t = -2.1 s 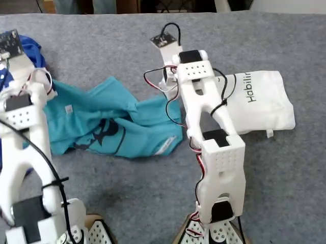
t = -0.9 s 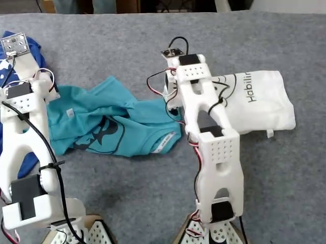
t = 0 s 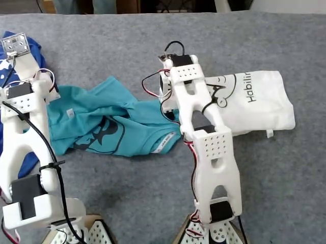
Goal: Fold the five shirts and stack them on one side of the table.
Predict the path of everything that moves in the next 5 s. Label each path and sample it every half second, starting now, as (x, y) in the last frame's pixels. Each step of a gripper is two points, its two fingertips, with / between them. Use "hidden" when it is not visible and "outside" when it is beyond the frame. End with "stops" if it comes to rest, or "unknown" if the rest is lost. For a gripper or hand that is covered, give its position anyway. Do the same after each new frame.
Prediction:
teal T-shirt: (108, 121) (108, 121) (109, 120) (110, 116) (112, 104) (131, 105) (131, 111) (129, 111) (129, 110) (128, 109) (124, 99)
left gripper: (50, 103)/(47, 104) (50, 103)/(47, 104) (50, 103)/(47, 104) (48, 104)/(45, 105) (38, 102)/(34, 103) (55, 95)/(43, 97) (92, 128)/(73, 126) (94, 132)/(76, 123) (91, 125)/(80, 120) (81, 110)/(77, 110) (62, 85)/(58, 85)
right gripper: (171, 119)/(182, 115) (172, 118)/(180, 116) (174, 107)/(178, 106) (176, 81)/(180, 80) (204, 65)/(208, 65) (207, 52)/(211, 52) (199, 90)/(203, 89) (193, 95)/(197, 95) (193, 95)/(197, 94) (193, 92)/(198, 92) (203, 67)/(207, 67)

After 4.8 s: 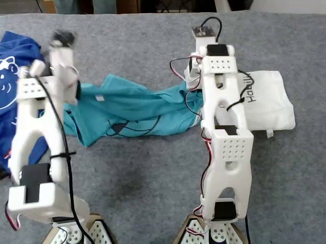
teal T-shirt: (126, 108) (121, 84) (123, 65) (127, 70) (118, 79) (116, 64) (123, 90) (130, 117) (130, 121) stops
left gripper: (73, 98)/(69, 97) (45, 65)/(41, 66) (18, 38)/(14, 41) (10, 29)/(6, 32) (19, 39)/(14, 41) (19, 61)/(14, 62) (40, 108)/(35, 108) (61, 154)/(57, 153) (53, 160)/(49, 159) (53, 162)/(50, 161) (54, 163)/(50, 162)
right gripper: (194, 89)/(198, 88) (216, 35)/(221, 34) (236, 2)/(242, 1) (235, 0)/(242, 0) (211, 0)/(218, 0) (199, 15)/(206, 14) (195, 85)/(202, 83) (191, 155)/(198, 152) (198, 171)/(206, 167) (195, 176)/(208, 167) (189, 155)/(205, 146)

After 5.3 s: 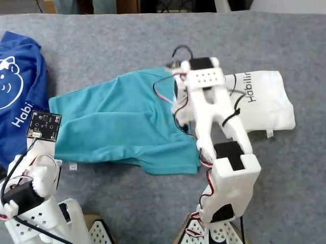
teal T-shirt: (130, 122) (130, 119) (129, 117) stops
right gripper: (184, 132)/(200, 127) (174, 109)/(187, 105) (164, 87)/(175, 84) (173, 72)/(181, 71) (185, 78)/(195, 76) (186, 115)/(200, 111) (181, 149)/(196, 143) (182, 152)/(198, 147) (182, 154)/(195, 149) (184, 151)/(190, 149) (187, 150)/(192, 148)

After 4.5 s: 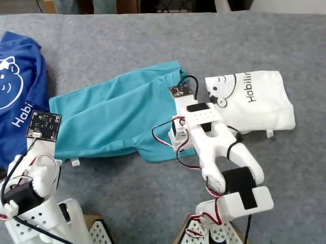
teal T-shirt: (130, 114) (130, 115) (129, 114) (126, 112) (122, 116) (119, 119) (119, 118) (119, 116) (122, 109) (123, 106) (123, 106)
left gripper: (54, 164)/(50, 163) (54, 164)/(50, 163) (55, 165)/(50, 164) (57, 167)/(50, 166) (57, 179)/(44, 170) (70, 182)/(48, 166) (80, 167)/(56, 153) (81, 147)/(60, 136) (80, 124)/(65, 119) (82, 126)/(66, 121) (85, 146)/(65, 135)
right gripper: (184, 151)/(190, 149) (187, 150)/(192, 148) (192, 140)/(196, 138) (197, 123)/(201, 123) (198, 114)/(202, 114) (195, 115)/(199, 114) (193, 114)/(197, 114) (193, 110)/(197, 110) (193, 108)/(197, 108) stops

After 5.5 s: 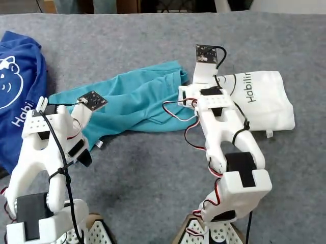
teal T-shirt: (123, 106) (123, 106) (123, 106) (123, 106) (124, 105) (126, 102) (138, 102) (155, 114) (163, 123) (168, 131) (157, 123)
left gripper: (88, 165)/(64, 148) (81, 170)/(58, 153) (79, 161)/(65, 151) (79, 160)/(71, 155) (70, 148)/(65, 145) (56, 128)/(52, 125) (30, 114)/(28, 113) (6, 109)/(5, 112) (3, 127)/(0, 129) (5, 150)/(0, 152) (15, 128)/(10, 130)
right gripper: (193, 107)/(197, 107) (193, 108)/(197, 108) (193, 108)/(197, 108) (193, 108)/(197, 108) (193, 100)/(198, 100) (195, 87)/(199, 87) (232, 45)/(240, 49) (288, 8)/(301, 18) (296, 16)/(312, 26) (292, 35)/(310, 42) (253, 24)/(268, 28)

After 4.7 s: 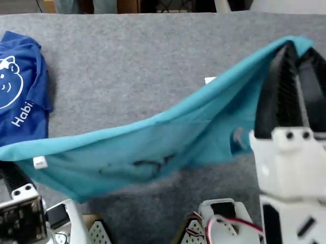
teal T-shirt: (171, 135) (148, 115) (139, 109) (141, 113) (142, 116) (142, 120) (141, 123) (141, 125) (140, 127) stops
left gripper: (6, 159)/(0, 161) (22, 107)/(16, 109) (35, 91)/(30, 91) (45, 98)/(41, 97) (57, 112)/(53, 111) (68, 139)/(64, 137) (67, 143)/(62, 141) (65, 147)/(61, 144) (67, 155)/(53, 149) (59, 139)/(41, 131) (55, 127)/(35, 119)
right gripper: (290, 42)/(310, 49) (228, 12)/(241, 14) (201, 9)/(210, 9) (198, 25)/(204, 25) (199, 56)/(204, 55) (206, 108)/(210, 107) (207, 122)/(213, 120) (208, 137)/(215, 134) (207, 150)/(220, 145) (204, 123)/(219, 118) (196, 97)/(211, 93)

